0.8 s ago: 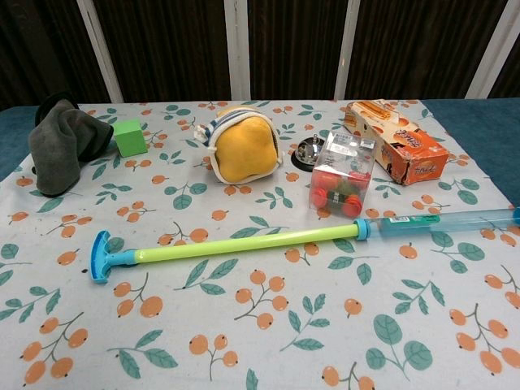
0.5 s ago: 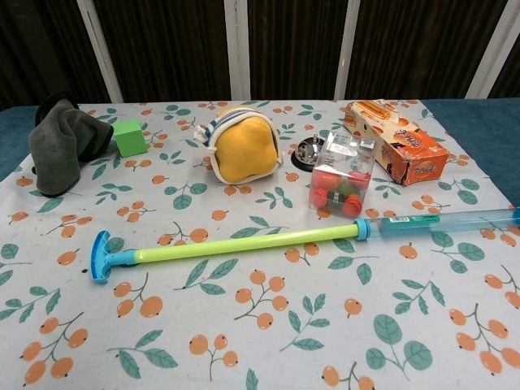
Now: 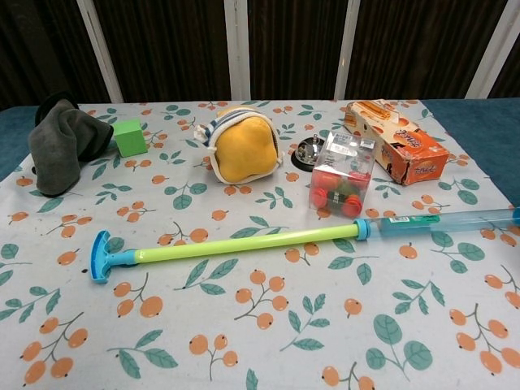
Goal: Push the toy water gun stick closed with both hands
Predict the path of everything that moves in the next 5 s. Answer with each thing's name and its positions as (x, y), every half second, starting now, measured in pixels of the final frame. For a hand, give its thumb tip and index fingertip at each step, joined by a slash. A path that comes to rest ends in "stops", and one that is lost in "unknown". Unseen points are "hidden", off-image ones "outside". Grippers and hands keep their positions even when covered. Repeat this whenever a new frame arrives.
left robot hand: outside outside outside outside outside outside outside (82, 237)/(88, 198) (120, 249)/(121, 221) (127, 254)/(125, 232) (128, 255)/(125, 236)
right robot hand: outside (517, 232)/(487, 176) (509, 230)/(500, 214) (518, 241)/(516, 225) outside outside outside outside outside outside outside

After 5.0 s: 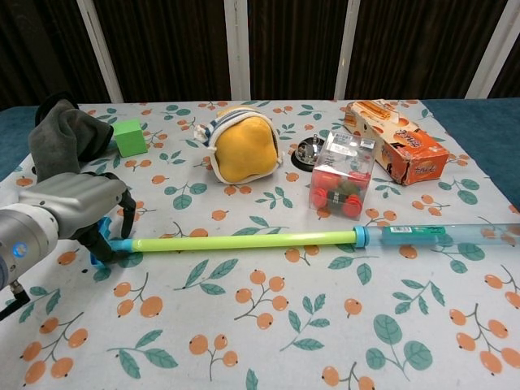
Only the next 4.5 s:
green and blue toy water gun: (318, 239) (321, 238) (320, 234) (318, 228) (308, 218) (305, 218) (315, 222) (320, 235) (320, 253) (320, 253)
left robot hand: (128, 255)/(125, 236) (132, 257)/(127, 239) (132, 248)/(128, 231) (134, 239)/(129, 223) (142, 231)/(137, 215) (164, 232)/(159, 215) (187, 235)/(181, 218) (193, 243)/(193, 203) (170, 249)/(184, 160) (108, 232)/(129, 131)
right robot hand: outside outside outside (516, 236)/(513, 214) (492, 226)/(482, 206) (463, 228)/(452, 208) (453, 232)/(447, 211) (457, 234)/(447, 196) (479, 232)/(453, 154) (518, 219)/(492, 141)

